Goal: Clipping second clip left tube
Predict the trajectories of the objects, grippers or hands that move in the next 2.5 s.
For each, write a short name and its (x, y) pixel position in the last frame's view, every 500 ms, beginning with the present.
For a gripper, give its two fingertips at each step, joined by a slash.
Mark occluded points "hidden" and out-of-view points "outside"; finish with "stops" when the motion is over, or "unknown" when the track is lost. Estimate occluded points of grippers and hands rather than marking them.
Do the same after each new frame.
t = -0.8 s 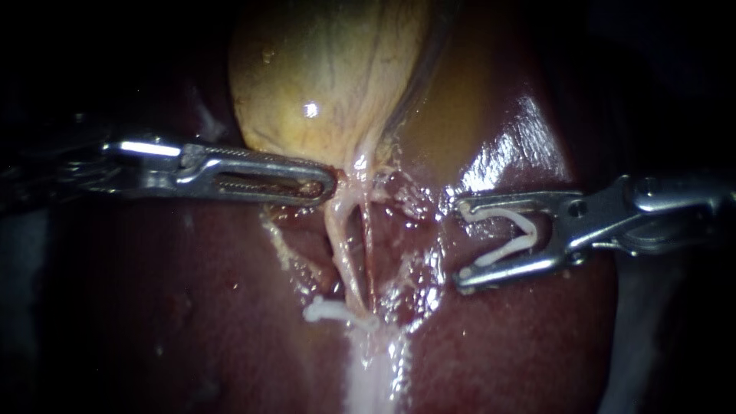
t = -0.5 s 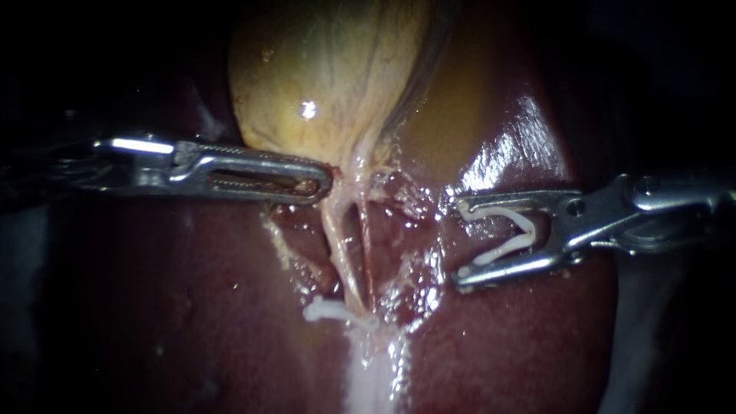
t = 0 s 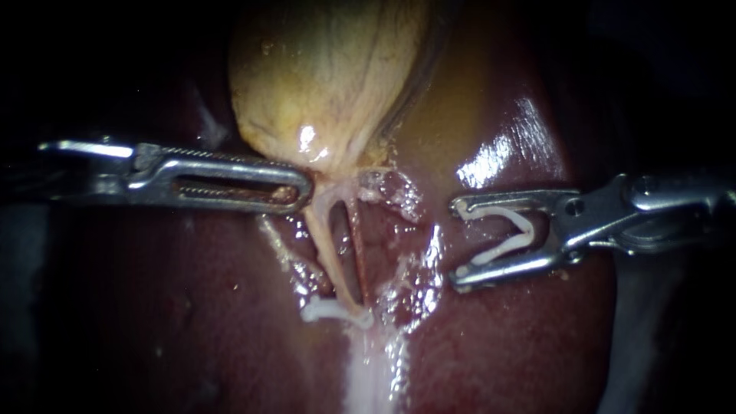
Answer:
white surgical clip: (495, 238) (439, 260) (382, 284) (352, 297) (340, 304) (332, 308)
right gripper: (452, 204)/(451, 282) (401, 224)/(393, 302) (359, 247)/(337, 324) (327, 269)/(307, 328) (303, 291)/(295, 320) (289, 304)/(287, 315)

